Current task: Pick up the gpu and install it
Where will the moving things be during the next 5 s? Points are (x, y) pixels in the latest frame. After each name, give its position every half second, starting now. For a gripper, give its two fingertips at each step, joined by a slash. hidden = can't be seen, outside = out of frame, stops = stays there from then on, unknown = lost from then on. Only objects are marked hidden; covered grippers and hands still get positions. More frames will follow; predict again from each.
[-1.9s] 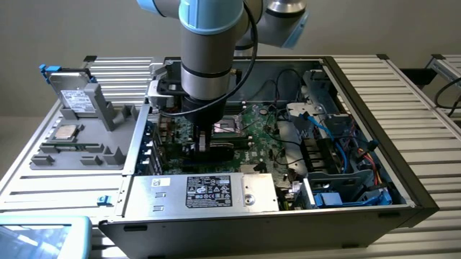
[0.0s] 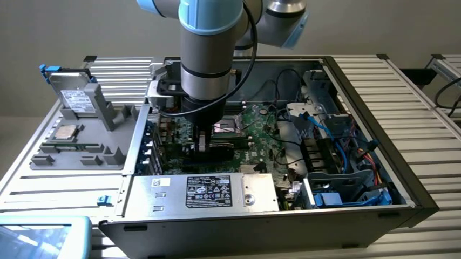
gripper: (200, 152)/(200, 159) (200, 152)/(200, 159) (200, 152)/(200, 159) (200, 152)/(200, 159) (200, 152)/(200, 159) (200, 152)/(200, 160) (200, 152)/(200, 160) (200, 152)/(200, 160) (200, 149)/(200, 161) (199, 144)/(199, 157) (199, 139)/(199, 151)

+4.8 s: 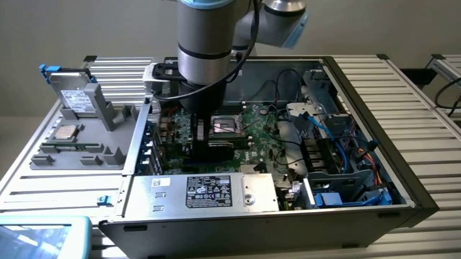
gripper: (199, 141)/(199, 153) (199, 136)/(198, 148) (198, 132)/(198, 144) (198, 132)/(198, 144) (198, 132)/(198, 144) (198, 132)/(198, 144) (198, 136)/(198, 140) (201, 137)/(201, 138) (200, 138)/(200, 139) stops

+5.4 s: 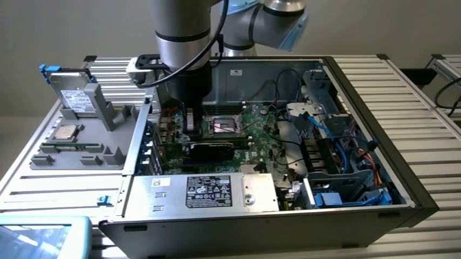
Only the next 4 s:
gripper: (196, 139)/(196, 140) (195, 140)/(195, 140) (194, 142)/(194, 142) (194, 143)/(194, 144) (196, 139)/(196, 139) (200, 139)/(200, 140) (209, 140)/(209, 140) (209, 142)/(209, 143) (208, 144)/(208, 145)

